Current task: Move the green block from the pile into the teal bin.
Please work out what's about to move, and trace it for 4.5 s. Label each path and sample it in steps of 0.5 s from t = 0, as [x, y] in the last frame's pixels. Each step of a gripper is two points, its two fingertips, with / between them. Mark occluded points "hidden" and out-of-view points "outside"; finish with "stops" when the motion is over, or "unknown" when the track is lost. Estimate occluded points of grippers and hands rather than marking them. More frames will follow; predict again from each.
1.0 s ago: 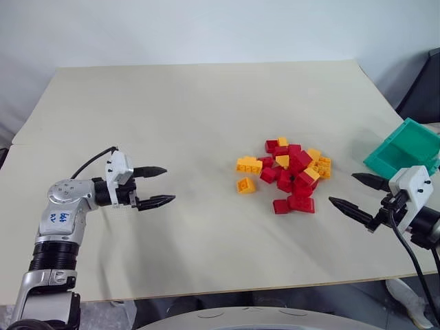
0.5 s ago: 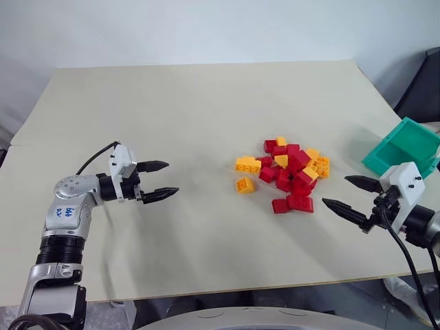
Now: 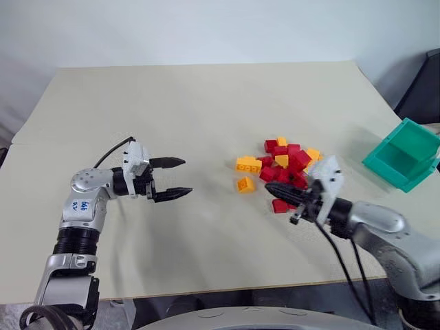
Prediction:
green block: hidden [297, 174] [297, 174] [297, 174] [297, 174] [307, 167] [359, 141] [427, 126] [403, 148] [397, 146]
red block with yellow end: [307, 179] hidden [325, 192] stops
yellow block: [311, 156] hidden [315, 143] [318, 142] [318, 142] hidden hidden [318, 142] stops
red block: [300, 161] [305, 150] [311, 164] [316, 166] [313, 165] hidden hidden [314, 164] stops
left gripper: [186, 162]/[192, 189] [194, 165]/[197, 196] [193, 166]/[198, 197] [194, 167]/[199, 197] [197, 165]/[203, 195] [197, 168]/[205, 197] [214, 158]/[224, 186] [232, 148]/[242, 174] [239, 138]/[252, 161] [220, 148]/[232, 173]
right gripper: [274, 181]/[265, 186] [290, 159]/[287, 162] [303, 157]/[300, 159] [344, 159]/[324, 186] [305, 159]/[292, 182] [305, 153]/[297, 173] [360, 131]/[351, 146] [426, 118]/[415, 128] [412, 120]/[401, 140] [395, 125]/[363, 140]

